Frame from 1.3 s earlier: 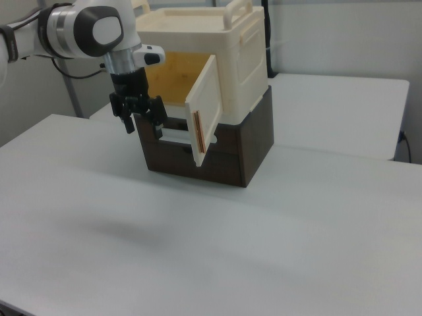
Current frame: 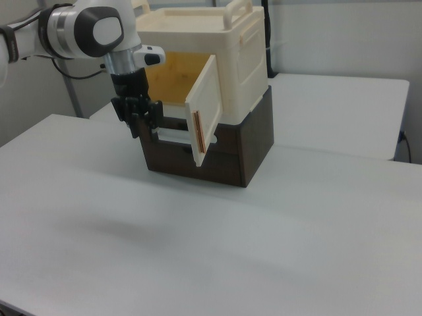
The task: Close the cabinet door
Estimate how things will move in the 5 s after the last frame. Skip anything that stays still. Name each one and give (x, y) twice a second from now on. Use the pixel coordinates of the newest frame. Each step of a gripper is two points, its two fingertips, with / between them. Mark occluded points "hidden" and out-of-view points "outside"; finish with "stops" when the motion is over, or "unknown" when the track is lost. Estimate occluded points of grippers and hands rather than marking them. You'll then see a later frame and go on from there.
cream cabinet door with brown handle: (205, 107) (205, 107) (205, 107) (205, 107) (200, 106) (187, 101) (174, 96) (170, 89) (173, 84) (175, 82) (176, 81)
gripper: (156, 141)/(137, 137) (147, 141)/(147, 141) (151, 117)/(151, 117) (160, 76)/(159, 76) (196, 64)/(196, 64) (212, 88)/(212, 88) (178, 80)/(178, 80) (166, 81)/(166, 81) (170, 74)/(169, 74) (178, 69)/(177, 68) (179, 69)/(178, 69)

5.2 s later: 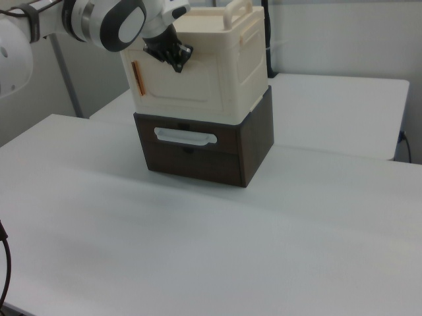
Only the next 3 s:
gripper: (180, 71)/(179, 71) (173, 103)/(172, 103) (152, 121)/(150, 121) (142, 130)/(121, 128) (151, 127)/(124, 124) stops

